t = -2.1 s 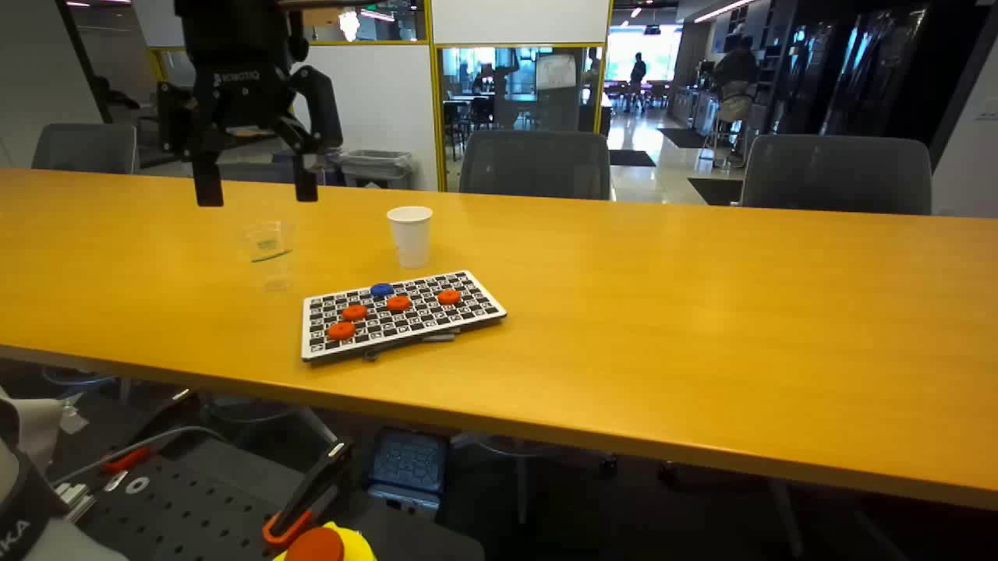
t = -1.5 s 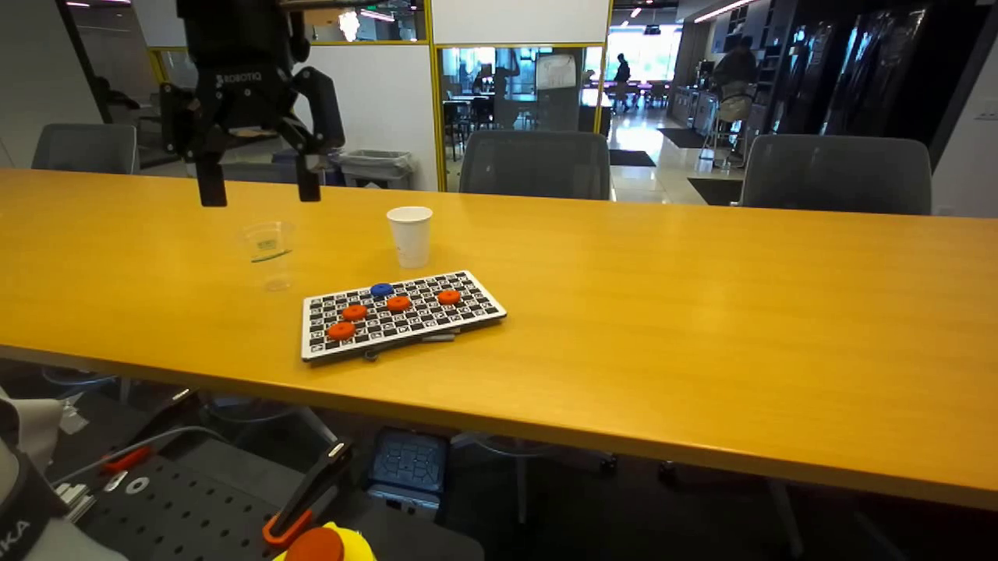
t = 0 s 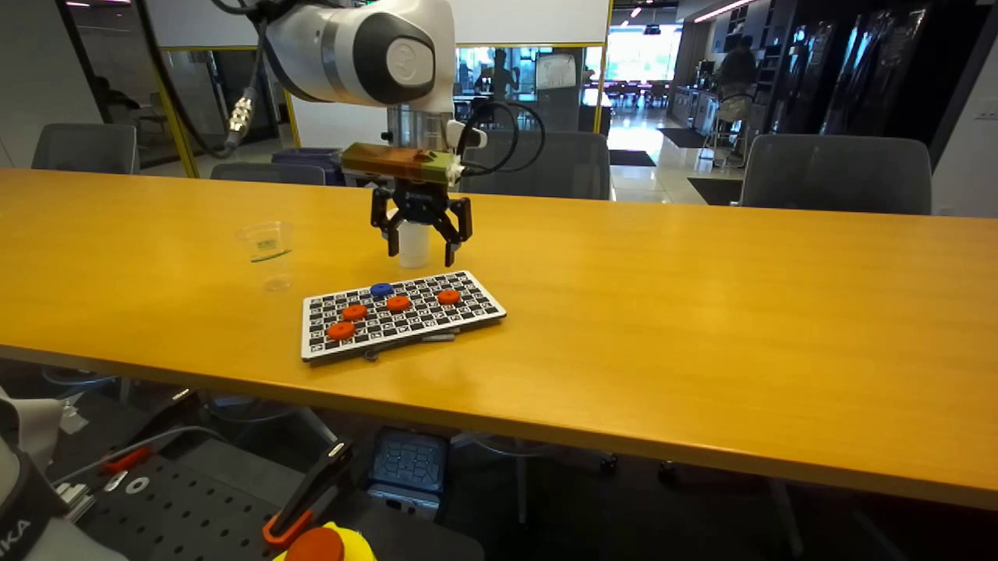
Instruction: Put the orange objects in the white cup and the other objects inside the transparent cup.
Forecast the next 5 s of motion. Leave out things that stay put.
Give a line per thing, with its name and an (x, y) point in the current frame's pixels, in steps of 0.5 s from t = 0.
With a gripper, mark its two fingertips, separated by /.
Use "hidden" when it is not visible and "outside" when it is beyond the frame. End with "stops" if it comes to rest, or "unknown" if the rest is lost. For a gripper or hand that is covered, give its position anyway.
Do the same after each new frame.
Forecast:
orange disc: (449, 296) (449, 296) (449, 296) (449, 296) (448, 291) (445, 277) (429, 242) (409, 203) (410, 199) (415, 204) hidden
gripper: (447, 265)/(396, 256) (471, 288)/(423, 279) (477, 300)/(432, 289) (478, 299)/(433, 289) (465, 300)/(444, 295) (458, 287)/(439, 283) (449, 235)/(430, 232) (422, 199)/(404, 197) (420, 200)/(402, 198) (428, 206)/(409, 204) (436, 197)/(397, 192)

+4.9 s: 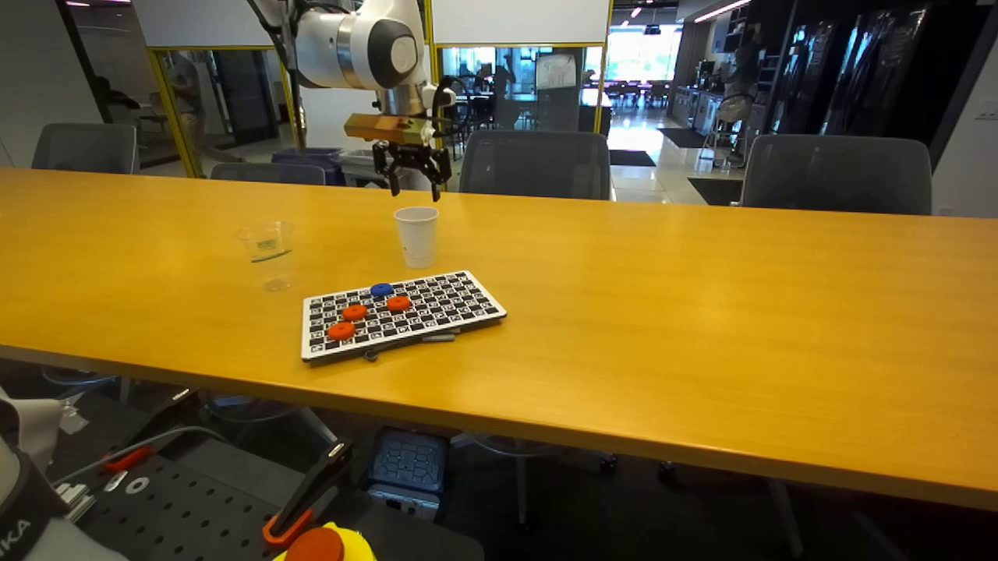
blue disc: (382, 290) (382, 290) (382, 290) (382, 290) (382, 290) (382, 290) (382, 290) (380, 288) (368, 279) (339, 238) (295, 219)
gripper: (436, 200)/(399, 195) (421, 196)/(379, 191) (398, 236)/(353, 230) (390, 273)/(345, 266) (389, 286)/(345, 280) (401, 285)/(360, 280) (404, 288)/(363, 283) (396, 292)/(376, 289) (384, 284)/(364, 282) (355, 238)/(334, 238) (307, 215)/(285, 216)

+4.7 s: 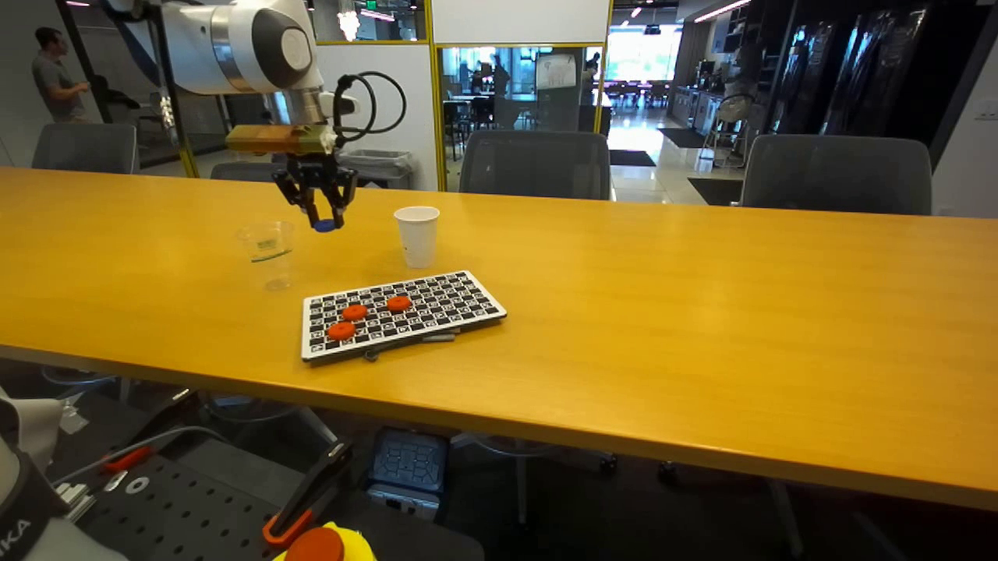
blue disc: (326, 224) (279, 216) (254, 215) (270, 268) (273, 281) stops
gripper: (340, 226)/(318, 225) (294, 214)/(271, 216) (270, 215)/(245, 216) (278, 217)/(243, 217) (308, 209)/(257, 209) (350, 225)/(303, 222) (386, 261)/(343, 254) (401, 290)/(362, 279) (410, 302)/(373, 290) (409, 309)/(374, 295) (411, 309)/(381, 296)

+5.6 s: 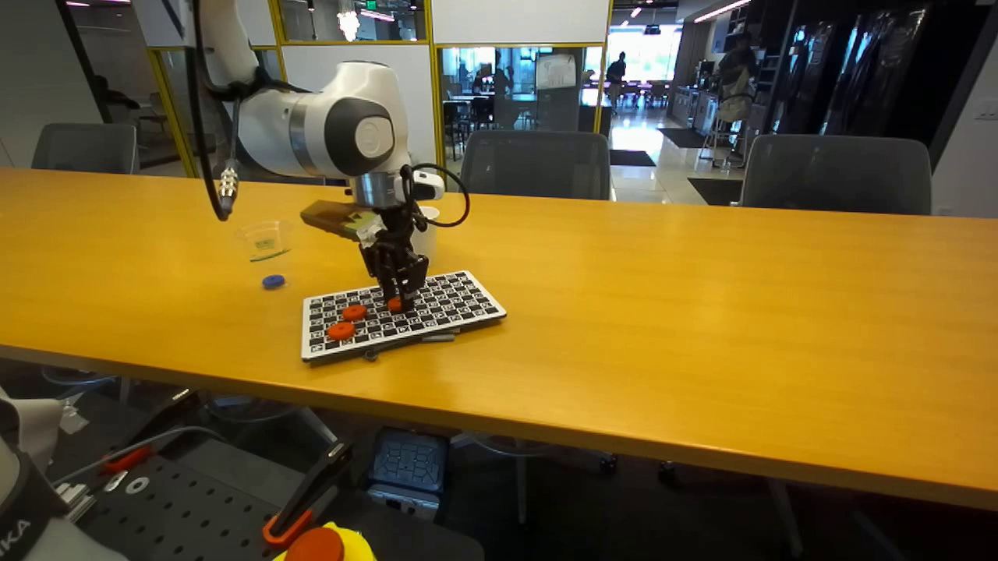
orange disc: (398, 304) (408, 269) (413, 227) (417, 200) (419, 206) hidden hidden hidden hidden hidden hidden
gripper: (407, 309)/(391, 302) (417, 276)/(401, 271) (427, 218)/(410, 215) (427, 204)/(411, 201) (430, 211)/(413, 208) (435, 207)/(402, 201) (416, 217)/(376, 210) (387, 260)/(342, 253) (372, 299)/(327, 289) (374, 314)/(330, 302) (380, 316)/(338, 304)

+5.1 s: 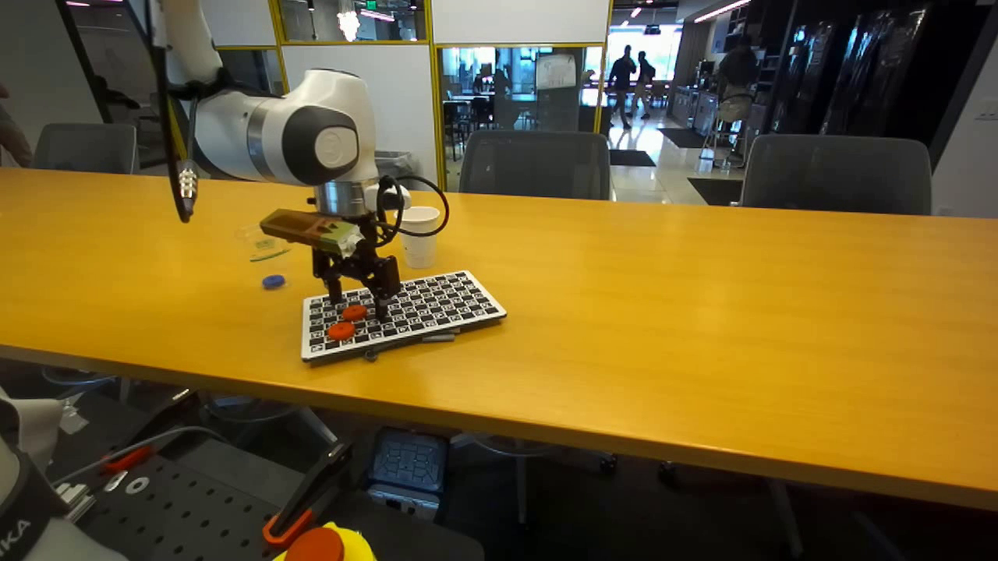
orange disc: (354, 313) (354, 313) (354, 313) (354, 313) (354, 309) (366, 280) (394, 229) (410, 215) (419, 207) hidden hidden
gripper: (380, 316)/(338, 304) (377, 317)/(335, 304) (374, 314)/(333, 302) (369, 316)/(335, 306) (361, 318)/(343, 312) (375, 287)/(357, 282) (405, 225)/(388, 222) (423, 211)/(406, 209) (432, 212)/(415, 210) (442, 209)/(404, 205) (428, 220)/(387, 215)

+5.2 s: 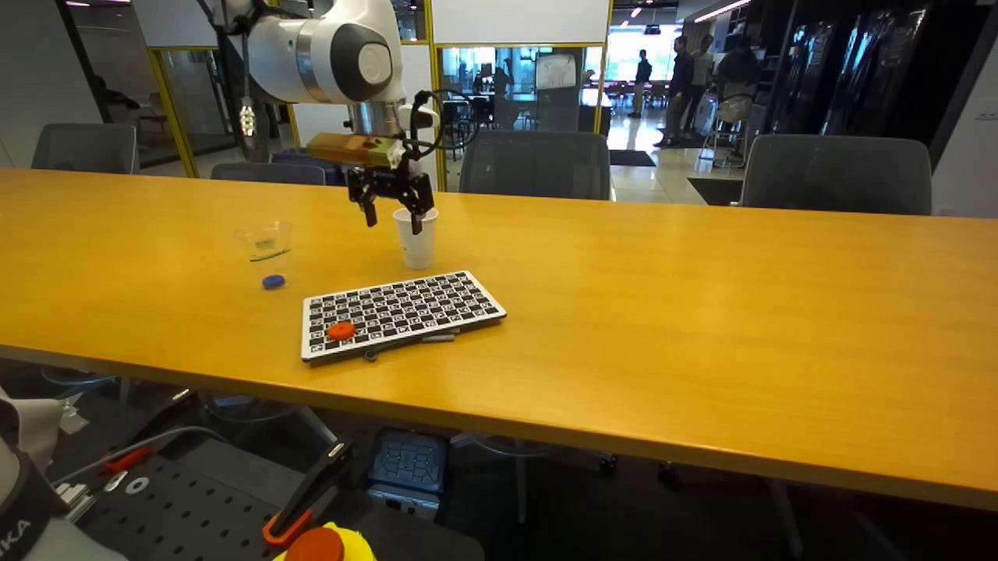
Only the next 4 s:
orange disc: (342, 330) (342, 330) (342, 330) (342, 330) (342, 330) (342, 330) (339, 329) (354, 297) (383, 245)
gripper: (416, 233)/(374, 226) (383, 277)/(340, 268) (367, 311)/(325, 300) (355, 331)/(314, 317) (355, 334)/(315, 316) (355, 334)/(316, 317) (347, 335)/(329, 327) (355, 322)/(337, 315) (394, 255)/(376, 250)

